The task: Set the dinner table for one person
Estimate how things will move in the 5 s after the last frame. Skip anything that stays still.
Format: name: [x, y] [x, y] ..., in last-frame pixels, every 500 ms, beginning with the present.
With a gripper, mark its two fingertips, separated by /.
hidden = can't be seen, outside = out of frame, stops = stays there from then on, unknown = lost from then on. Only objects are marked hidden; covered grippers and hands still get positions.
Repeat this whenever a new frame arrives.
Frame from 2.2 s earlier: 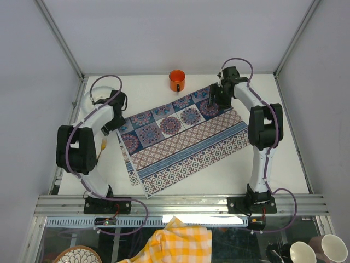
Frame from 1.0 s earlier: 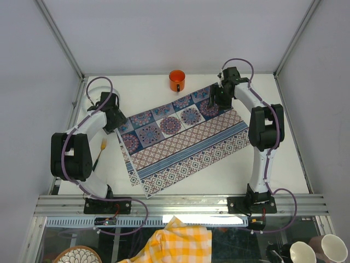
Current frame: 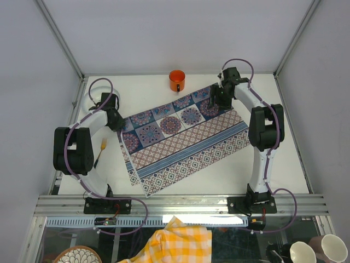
patterned placemat: [182, 137] [181, 135] [179, 132] [177, 130] [175, 128] [174, 128] [174, 128] [174, 128] [173, 128] [172, 128] [181, 131]
robot's left gripper: [121, 128]/[124, 126] [121, 122]/[121, 122] [118, 112]/[118, 111] [116, 109]/[116, 108] [116, 104]/[119, 99] [112, 101]/[118, 90] [121, 110]/[129, 100] [121, 111]/[129, 100] [122, 111]/[129, 100] [122, 111]/[130, 101] [124, 113]/[132, 102]
robot's right gripper: [209, 108]/[219, 110] [209, 111]/[219, 112] [210, 111]/[220, 112] [210, 110]/[220, 112] [210, 112]/[220, 113] [217, 114]/[227, 115] [231, 125]/[242, 127] [233, 134]/[244, 137] [229, 133]/[238, 137] [227, 135]/[227, 135] [234, 132]/[234, 132]

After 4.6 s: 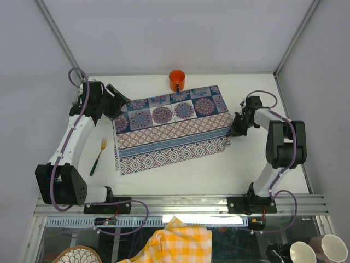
patterned placemat: [171, 128] [185, 133] [188, 136] [169, 132] [183, 136] [191, 139] stops
robot's left gripper: [122, 111]/[130, 101] [125, 114]/[132, 103] [125, 113]/[133, 102] [128, 115]/[135, 105] [130, 116]/[137, 105] [137, 121]/[145, 112] [139, 128]/[149, 120] [134, 128]/[144, 121] [134, 129]/[144, 122] [138, 131]/[149, 126] [139, 129]/[156, 125]
robot's right gripper: [227, 136]/[227, 136] [236, 134]/[236, 134] [236, 141]/[236, 141] [211, 113]/[211, 113] [225, 143]/[229, 145] [229, 130]/[248, 138] [203, 119]/[220, 122] [186, 110]/[202, 107] [185, 119]/[188, 119] [173, 131]/[188, 124] [178, 129]/[193, 123]

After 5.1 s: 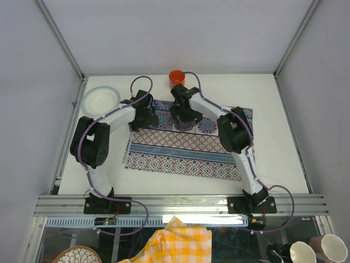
robot's left gripper: [138, 131]/[156, 127] [139, 127]/[157, 123] [140, 130]/[158, 127] [140, 131]/[157, 127] [141, 141]/[158, 135] [142, 154]/[159, 146] [136, 161]/[154, 153] [139, 143]/[157, 135] [138, 145]/[156, 138] [137, 148]/[156, 141] [138, 147]/[156, 140]
robot's right gripper: [181, 128]/[197, 123] [203, 122]/[220, 122] [201, 125]/[218, 125] [201, 125]/[218, 125] [199, 126]/[216, 126] [191, 142]/[208, 140] [193, 147]/[211, 144] [193, 94]/[211, 91] [214, 99]/[221, 98] [208, 103]/[215, 101] [206, 106]/[212, 105]

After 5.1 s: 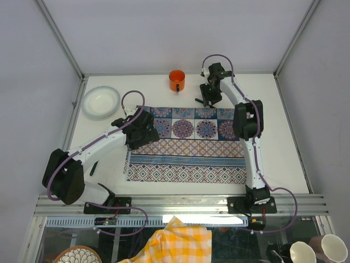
gold knife with dark handle: [207, 105] [209, 104] [217, 101] [234, 99] [248, 99] [248, 95] [245, 91] [244, 89] [245, 90] [246, 91] hidden
robot's left gripper: [138, 147]/[156, 140] [139, 148]/[157, 141] [140, 148]/[158, 141] [142, 150]/[160, 143] [144, 151]/[162, 144] [145, 153]/[162, 146] [145, 153]/[162, 146] [145, 153]/[163, 146] [145, 153]/[162, 146] [144, 152]/[162, 144] [143, 140]/[161, 132]
robot's right gripper: [205, 106]/[212, 104] [207, 104]/[209, 103] [215, 100]/[215, 100] [237, 96]/[237, 96] [253, 97]/[253, 97] [252, 85]/[252, 85] [248, 84]/[248, 85] [247, 85]/[248, 86] [248, 85]/[249, 86] [255, 78]/[258, 80] [216, 86]/[224, 88]

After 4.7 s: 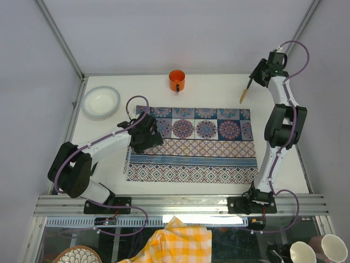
robot's left gripper: [143, 152]/[161, 144] [141, 128]/[158, 121] [126, 116]/[142, 109] [133, 110]/[149, 107] [133, 113]/[149, 110] [135, 110]/[147, 108] [139, 107]/[139, 107] [139, 101]/[139, 100] [132, 105]/[141, 103] [133, 108]/[139, 106] [136, 111]/[142, 109]
robot's right gripper: [249, 76]/[255, 80] [212, 99]/[222, 101] [215, 108]/[225, 110] [215, 109]/[225, 111] [215, 111]/[225, 112] [215, 112]/[224, 114] [215, 113]/[223, 115] [215, 117]/[223, 118] stops

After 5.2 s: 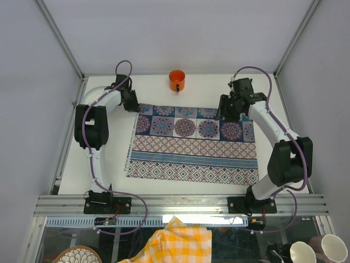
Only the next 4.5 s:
patterned placemat: [194, 144] [194, 144] [191, 140] [185, 135] stops
robot's left gripper: [139, 111]/[140, 110] [139, 111]/[140, 110] [138, 96]/[139, 95] [135, 94]/[144, 90] [126, 92]/[138, 87] [139, 107]/[151, 103] [146, 105]/[158, 102] [146, 108]/[158, 105] [143, 99]/[155, 95] [141, 98]/[154, 93]
robot's right gripper: [216, 119]/[224, 121] [216, 119]/[224, 121] [216, 120]/[223, 122] [216, 122]/[224, 124] [212, 123]/[219, 125] [211, 127]/[218, 129] [221, 128]/[229, 129] [241, 130]/[249, 133] [241, 138]/[246, 140] [242, 140]/[246, 142]

